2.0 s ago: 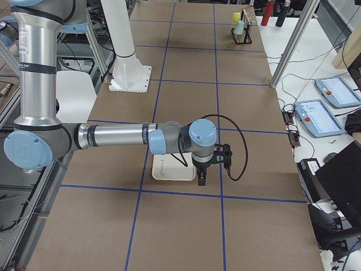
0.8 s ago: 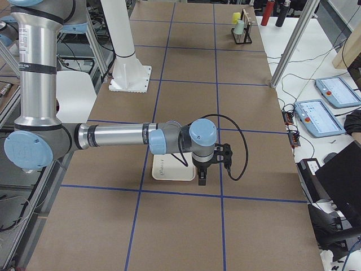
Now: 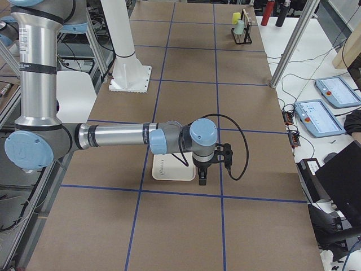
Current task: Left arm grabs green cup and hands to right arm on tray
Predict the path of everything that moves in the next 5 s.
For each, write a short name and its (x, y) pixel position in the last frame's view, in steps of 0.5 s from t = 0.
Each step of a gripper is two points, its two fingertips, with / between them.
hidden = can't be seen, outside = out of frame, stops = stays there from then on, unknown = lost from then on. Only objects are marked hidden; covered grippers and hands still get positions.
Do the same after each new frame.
robot's left gripper: outside outside/(213, 1) outside/(216, 4) (220, 7)/(220, 12) (222, 13)/(224, 19) (225, 20)/(228, 26) (229, 23)/(231, 29) (232, 23)/(235, 29) (233, 24)/(236, 30) (234, 25)/(237, 31) (236, 24)/(239, 30)

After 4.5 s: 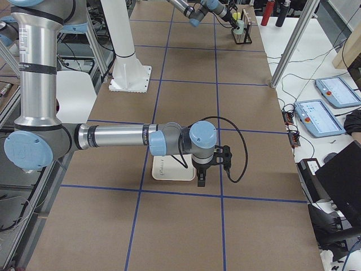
robot's left gripper: (234, 25)/(237, 31) (236, 24)/(239, 30) (237, 24)/(240, 31) (238, 24)/(241, 30) (239, 23)/(241, 29) (239, 23)/(242, 29) (240, 24)/(242, 29) (240, 24)/(242, 29) (241, 23)/(243, 28) (242, 20)/(245, 25) (243, 18)/(245, 23)

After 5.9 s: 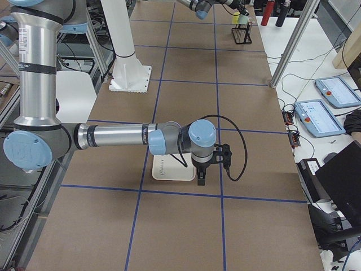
pale green cup: (243, 18) (245, 12) (246, 6) (240, 14) (235, 22) (228, 26) (221, 27) (213, 28) (208, 26) (205, 27) (202, 28)
robot's left gripper: (245, 10)/(248, 13) (247, 2)/(249, 5) (246, 3)/(250, 5) (240, 16)/(245, 14) (234, 23)/(240, 21) (226, 32)/(232, 28) (220, 33)/(226, 29) (211, 32)/(218, 26) (205, 31)/(213, 26) (202, 32)/(211, 27) (201, 33)/(209, 29)
robot's right gripper: (201, 161)/(201, 181) (204, 155)/(205, 175) (210, 150)/(211, 169) (225, 133)/(227, 151) (235, 110)/(236, 127) (230, 81)/(229, 98) (223, 57)/(222, 74) (213, 43)/(213, 60) (204, 38)/(205, 54) (197, 34)/(198, 50) (196, 33)/(197, 49)

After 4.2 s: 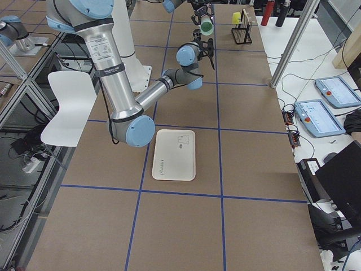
pale green cup: (206, 26) (204, 27) (201, 29) (200, 30) (198, 30) (196, 30) (194, 30) stops
robot's left gripper: (204, 32)/(212, 27) (202, 32)/(211, 27) (198, 35)/(207, 30) (196, 36)/(205, 31) (194, 36)/(203, 32) (192, 37)/(200, 33) (191, 37)/(200, 33) stops
robot's right gripper: (201, 36)/(202, 52) (196, 34)/(198, 50) (196, 33)/(197, 48) (196, 34)/(197, 49) (196, 34)/(197, 49) (195, 35)/(196, 48) (194, 35)/(195, 48) (194, 35)/(195, 45) (194, 35)/(195, 43) stops

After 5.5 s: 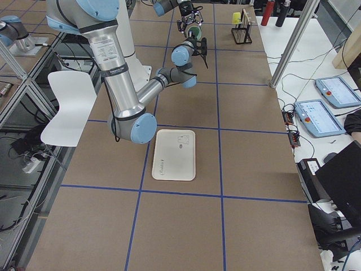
pale green cup: (193, 32) (196, 35) (203, 43) (214, 56) hidden hidden hidden hidden (198, 134) (194, 139) (189, 142)
robot's left gripper: (186, 39)/(199, 33) (187, 40)/(199, 34) (188, 40)/(200, 35) (194, 41)/(202, 36) (202, 36)/(208, 33) (205, 34)/(210, 33) stops
robot's right gripper: (195, 40)/(195, 41) (197, 41)/(197, 41) (204, 49)/(204, 50) (214, 61)/(214, 62) (223, 78)/(224, 79) (224, 97)/(224, 98) (212, 121)/(212, 122) (208, 131)/(208, 132) (207, 145)/(207, 146) (201, 147)/(201, 148) (192, 146)/(192, 147)

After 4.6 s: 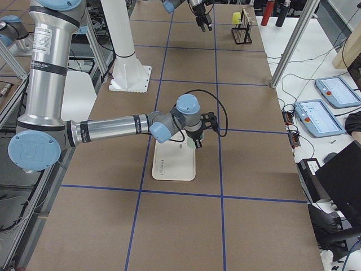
pale green cup: (193, 140) (188, 143) (182, 146) (179, 149) stops
robot's left gripper: (204, 34)/(210, 33) (203, 34)/(209, 33) (203, 34)/(209, 34) (203, 34)/(209, 34) (203, 34)/(209, 34) (203, 34)/(209, 34) (203, 34)/(209, 33) (204, 32)/(208, 33) (207, 23)/(208, 27) (207, 16)/(207, 22) (211, 16)/(212, 22)
robot's right gripper: (198, 144)/(199, 145) (190, 147)/(190, 148) (186, 149)/(186, 149) (183, 152)/(183, 153) (182, 153)/(182, 155) (180, 145)/(185, 157) (183, 138)/(188, 152) (187, 135)/(191, 150) (192, 139)/(195, 155) (196, 144)/(198, 161) (197, 147)/(199, 164)

